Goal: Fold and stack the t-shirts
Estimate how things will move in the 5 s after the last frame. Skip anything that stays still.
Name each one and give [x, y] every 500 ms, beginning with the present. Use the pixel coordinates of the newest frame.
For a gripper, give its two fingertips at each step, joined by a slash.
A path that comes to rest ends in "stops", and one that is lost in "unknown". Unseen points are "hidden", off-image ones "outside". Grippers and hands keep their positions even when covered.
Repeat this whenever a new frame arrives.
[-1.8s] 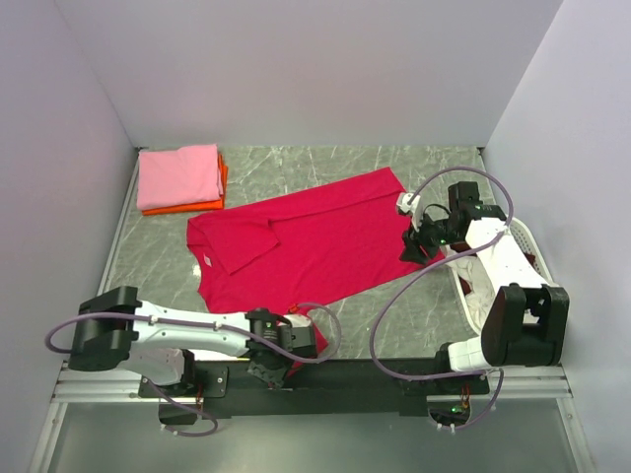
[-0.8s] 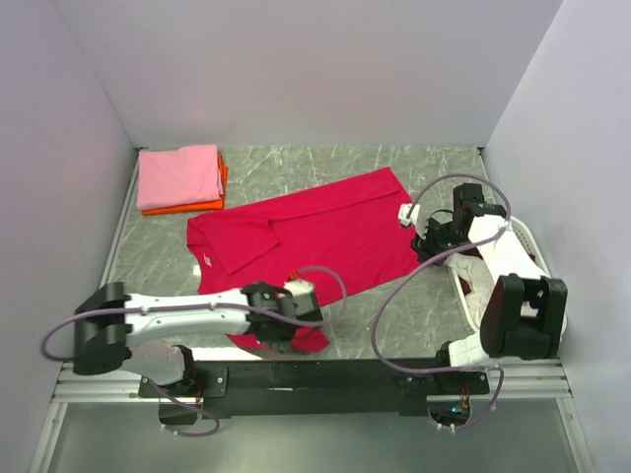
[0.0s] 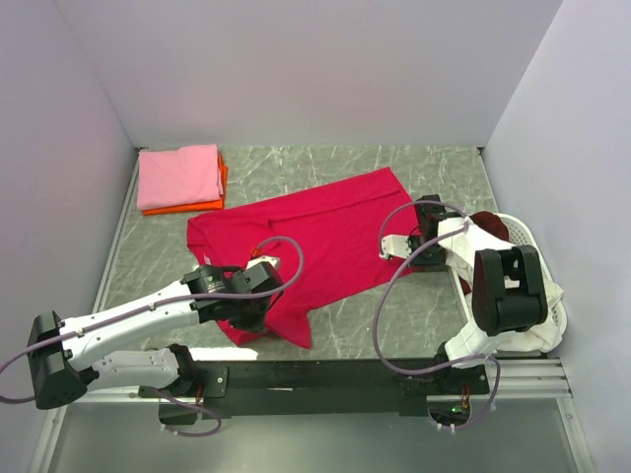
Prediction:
red t-shirt: [303, 247] [303, 247] [301, 245] [305, 239] [306, 234] stops
robot's left gripper: [260, 328]/[260, 328] [260, 323]/[260, 323] [258, 301]/[258, 301] [251, 252]/[251, 252] [246, 225]/[246, 225] [246, 215]/[246, 215] [239, 213]/[239, 213] [238, 210]/[238, 210] [241, 201]/[241, 201] [228, 211]/[248, 208] [202, 245]/[222, 232]
robot's right gripper: [432, 265]/[431, 255] [437, 263]/[437, 263] [429, 242]/[429, 242] [428, 225]/[428, 225] [422, 219]/[422, 219] [421, 217]/[421, 217] [421, 211]/[421, 211] [419, 202]/[419, 202] [419, 204]/[419, 204] [417, 202]/[421, 196] [393, 218]/[397, 209]

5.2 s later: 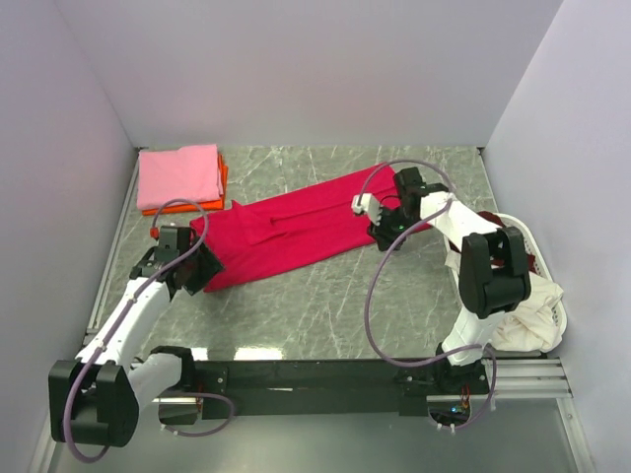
red t-shirt: [307, 230] [301, 229] [295, 229] [292, 231] [292, 232] [323, 261] [324, 262] [324, 262] [327, 259] [340, 239] [346, 229]
robot's left gripper: [208, 281]/[224, 267] [202, 278]/[212, 269] [186, 267]/[186, 267] [193, 274]/[193, 274] [188, 275]/[188, 275] [185, 281]/[194, 269] [177, 247]/[195, 233] [181, 242]/[200, 232] stops
robot's right gripper: [380, 249]/[382, 239] [376, 252]/[377, 242] [383, 247]/[384, 236] [380, 249]/[379, 239] [382, 244]/[382, 244] [413, 307]/[412, 298] [318, 206]/[323, 198] [292, 224]/[302, 221] [296, 227]/[296, 227] [350, 185]/[354, 186] [358, 204]/[367, 197]

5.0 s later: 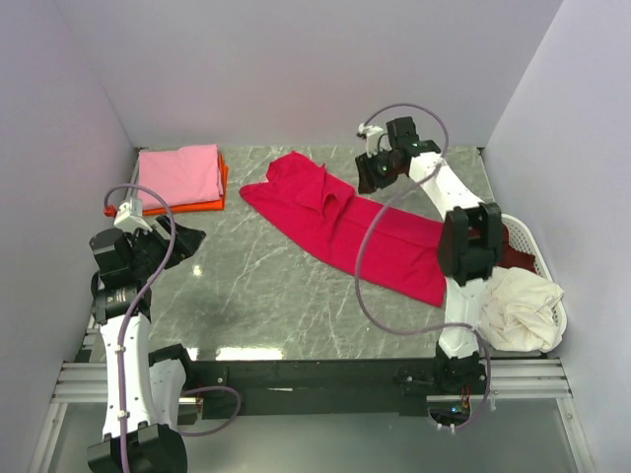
red t-shirt: [346, 229] [345, 229] [336, 241] [318, 269] stops
robot's left gripper: [184, 241]/[203, 232] [186, 241]/[205, 232] [187, 240]/[206, 233] [187, 241]/[206, 233] [191, 243]/[209, 234] [218, 239]/[230, 228] [255, 205]/[264, 200] [281, 194]/[288, 192] [280, 200]/[288, 198] [284, 203]/[289, 202] [288, 205]/[288, 205]
robot's right gripper: [359, 193]/[369, 187] [371, 281]/[376, 269] [360, 285]/[360, 285] [298, 312]/[298, 304] [336, 179]/[342, 178] [326, 172]/[333, 175] [327, 175]/[334, 177] [339, 200]/[345, 201] [340, 202]/[345, 202] [343, 200]/[349, 201] [345, 199]/[351, 200]

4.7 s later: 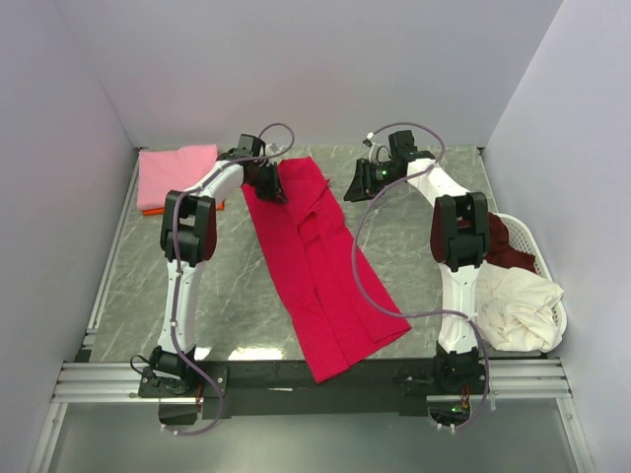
robot's left gripper: [288, 202]/[288, 202] [287, 205]/[287, 205] [284, 211]/[284, 211] [271, 195]/[275, 194] [275, 202]/[282, 199] [276, 214]/[284, 211] [282, 213]/[283, 213] [278, 204]/[278, 204] [270, 214]/[270, 214] [272, 221]/[272, 221] [305, 183]/[305, 183]
robot's right gripper: [344, 199]/[350, 200] [346, 199]/[351, 200] [347, 199]/[352, 200] [350, 201]/[356, 201] [336, 210]/[342, 208] [313, 215]/[319, 211] [319, 216]/[325, 213] [331, 212]/[337, 209] stops

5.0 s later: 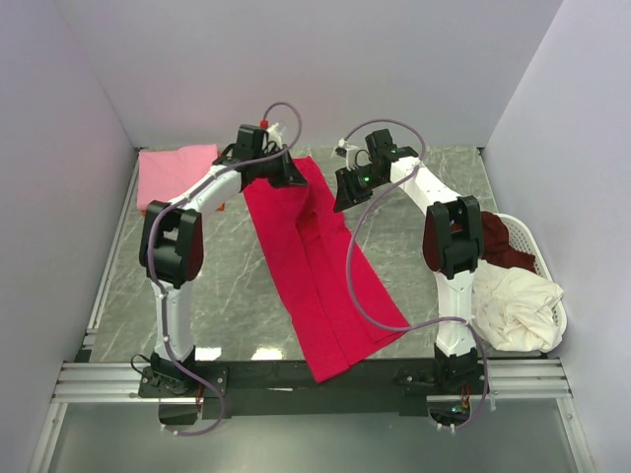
robot's left gripper: [307, 184]/[307, 184] [281, 226]/[281, 226] [279, 225]/[279, 225] [300, 183]/[300, 183] [299, 226]/[302, 225] [273, 195]/[282, 192] [279, 198]/[287, 195] [281, 198]/[286, 196] [285, 197]/[285, 197] [287, 193]/[287, 193] [278, 184]/[278, 184]
robot's right gripper: [335, 211]/[341, 208] [339, 209]/[345, 207] [339, 209]/[345, 207] [340, 208]/[346, 206] [342, 208]/[348, 206] [342, 207]/[348, 205] [342, 207]/[349, 205] [345, 206]/[351, 204] stops

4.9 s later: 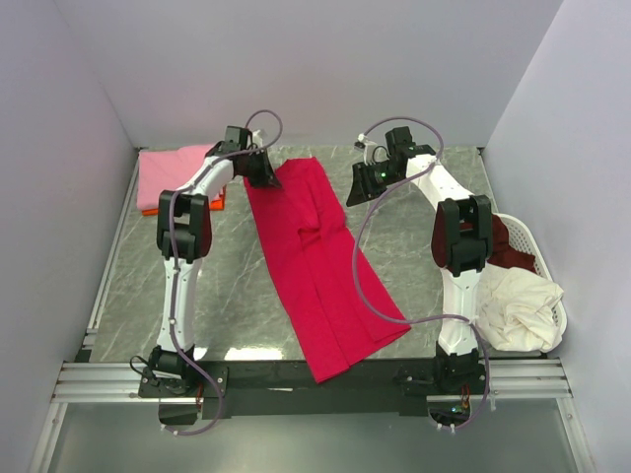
red t-shirt: [319, 269] [319, 269] [319, 269] [319, 269] [319, 269] [319, 269] [319, 269] [319, 269] [316, 264] [308, 254] [307, 252]
robot's left gripper: [281, 186]/[281, 186] [279, 180]/[282, 179] [298, 194]/[298, 194] [316, 209]/[316, 209] [317, 215]/[318, 215] [287, 180]/[302, 181] [298, 249]/[317, 256] [263, 214]/[272, 211] [270, 198]/[271, 197] [262, 185]/[268, 180] [240, 167]/[263, 172]
robot's right gripper: [347, 205]/[353, 203] [348, 205]/[354, 203] [344, 208]/[348, 208] [346, 214]/[349, 213] [350, 218]/[353, 217] [364, 226]/[367, 220] [392, 311]/[380, 285] [370, 266]/[370, 257] [362, 249]/[363, 244] [353, 234]/[355, 229] [373, 301]/[364, 276]

